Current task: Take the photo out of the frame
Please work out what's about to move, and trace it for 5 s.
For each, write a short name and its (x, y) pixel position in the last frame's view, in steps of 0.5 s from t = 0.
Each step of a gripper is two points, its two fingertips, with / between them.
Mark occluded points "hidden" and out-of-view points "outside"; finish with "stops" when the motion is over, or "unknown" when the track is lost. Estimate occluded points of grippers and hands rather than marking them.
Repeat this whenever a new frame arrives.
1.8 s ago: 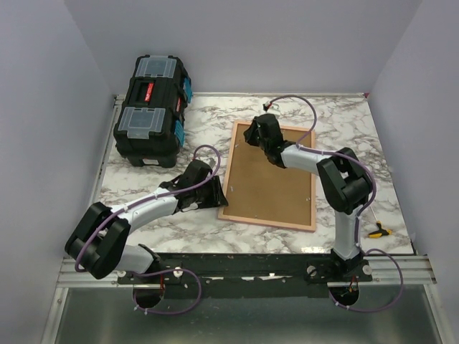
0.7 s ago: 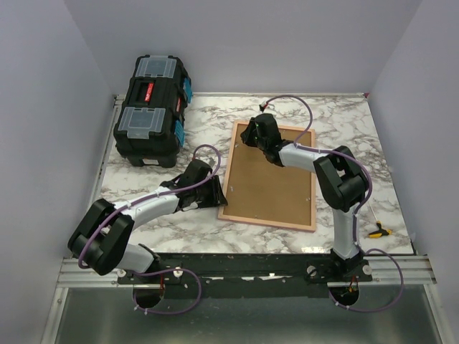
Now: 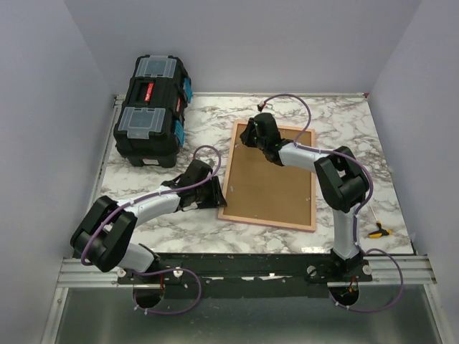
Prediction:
small thin screwdriver: (244, 140) (242, 142) (242, 142) (243, 137) (243, 136) (242, 137) (241, 139) (240, 141) (240, 143) (241, 146) (273, 162)
robot's right gripper: (241, 137)/(244, 137) (240, 139)/(243, 139) (241, 138)/(244, 139) (241, 127)/(244, 127) (242, 131)/(245, 132) (240, 134)/(243, 134) (238, 136)/(241, 136) (238, 138)/(241, 138) (239, 138)/(242, 138) (240, 141)/(243, 141) (274, 143)/(278, 143)

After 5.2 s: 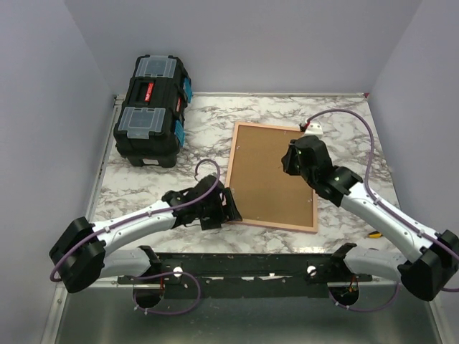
wooden picture frame: (273, 177) (273, 177) (273, 177) (275, 176) (273, 194) (277, 190) stops
small thin screwdriver: (286, 168) (297, 166) (299, 172) (299, 173) (279, 190) (255, 185) (237, 172) (230, 167) (228, 170) stops
robot's left gripper: (221, 224)/(240, 217) (231, 238)/(244, 218) (241, 233)/(248, 217) (239, 217)/(241, 214) (214, 195)/(216, 194) (217, 172)/(219, 172) stops
robot's right gripper: (284, 158)/(288, 158) (296, 160)/(299, 160) (299, 166)/(302, 166) (299, 167)/(302, 167) (278, 185)/(281, 185) (253, 184)/(256, 184) (230, 162)/(233, 162) (229, 164)/(231, 163) (225, 168)/(228, 168) (224, 169)/(227, 168) (223, 171)/(225, 170)

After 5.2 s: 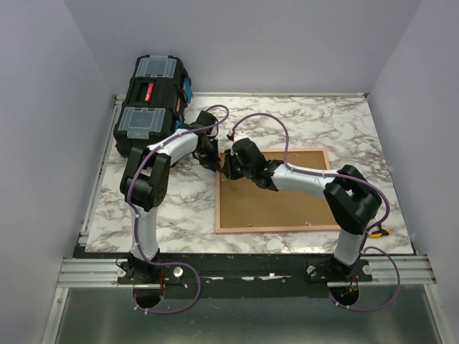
small thin screwdriver: (225, 173) (225, 175) (224, 181) (228, 186) (231, 182) (227, 177) (226, 175) (225, 175) (225, 175) (230, 173) (247, 171)
robot's left gripper: (217, 170)/(219, 170) (217, 172)/(218, 172) (216, 174)/(218, 173) (217, 172)/(218, 172) (206, 169)/(218, 166) (207, 202)/(219, 200) (215, 202)/(221, 201) stops
robot's right gripper: (223, 172)/(225, 171) (221, 175)/(224, 174) (221, 180)/(224, 178) (225, 189)/(228, 187) (231, 178)/(233, 177) (226, 169)/(229, 169) (224, 171)/(226, 170) (223, 172)/(225, 171) (223, 172)/(226, 172) (224, 172)/(227, 171) (243, 163)/(246, 162)

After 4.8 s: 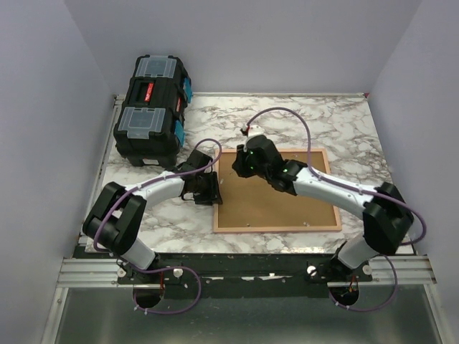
wooden picture frame: (275, 191) (268, 180) (265, 175) (265, 173) (266, 172) (266, 174) (265, 178) (262, 181) stops
small thin screwdriver: (236, 169) (265, 174) (274, 177) (281, 180) (287, 183) (277, 185) (256, 186) (242, 165) (233, 153) (228, 148) (227, 147)
robot's left gripper: (212, 203)/(221, 201) (208, 179)/(212, 178) (191, 179)/(212, 171) (239, 216)/(253, 196) (260, 211)/(263, 206) (242, 199)/(245, 198) (224, 191)/(227, 191) (216, 189)/(219, 189) (203, 181)/(218, 177) (208, 180)/(215, 177) (211, 185)/(218, 182)
robot's right gripper: (235, 165)/(238, 164) (263, 170)/(267, 169) (274, 173)/(278, 172) (282, 175)/(285, 175) (288, 180)/(292, 180) (278, 183)/(281, 183) (255, 181)/(258, 180) (239, 158)/(242, 157) (232, 150)/(235, 150) (226, 145)/(229, 145) (225, 145)/(228, 145)

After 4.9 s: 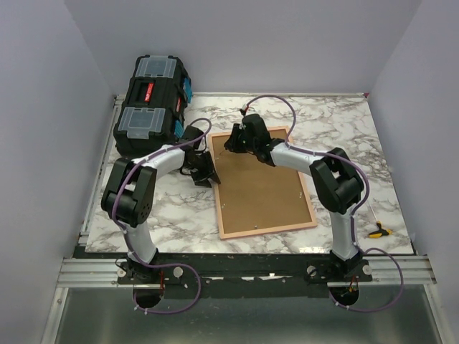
small thin screwdriver: (227, 148) (225, 145) (223, 150) (221, 154) (221, 157) (221, 148) (220, 149) (221, 151) (221, 153) (229, 158) (238, 169)
robot's right gripper: (225, 146)/(228, 146) (223, 144)/(225, 143) (217, 146)/(220, 146) (218, 154)/(221, 153) (219, 155)/(222, 154) (220, 144)/(222, 144) (218, 149)/(220, 148) (218, 150)/(221, 150) (219, 152)/(222, 151) (222, 155)/(225, 155) (237, 165)/(240, 164)

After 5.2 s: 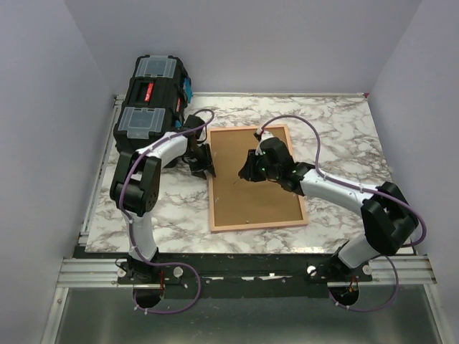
small thin screwdriver: (242, 176) (230, 189) (224, 187) (222, 189) (220, 191) (221, 192) (224, 193) (238, 195) (256, 196) (262, 194) (266, 192)
robot's left gripper: (206, 177)/(213, 175) (198, 200)/(212, 197) (207, 216)/(216, 215) (211, 218)/(215, 217) (211, 218)/(215, 217) (211, 218)/(214, 217) (211, 218)/(214, 217) (205, 219)/(217, 216) (197, 222)/(216, 213) (206, 252)/(224, 232) (211, 255)/(223, 232)
robot's right gripper: (240, 174)/(242, 173) (228, 187)/(231, 186) (222, 183)/(225, 183) (220, 186)/(223, 185) (218, 188)/(221, 187) (218, 189)/(221, 189) (221, 191)/(224, 190) (232, 186)/(235, 185) (255, 191)/(258, 191) (262, 186)/(265, 186) (264, 188)/(267, 188)

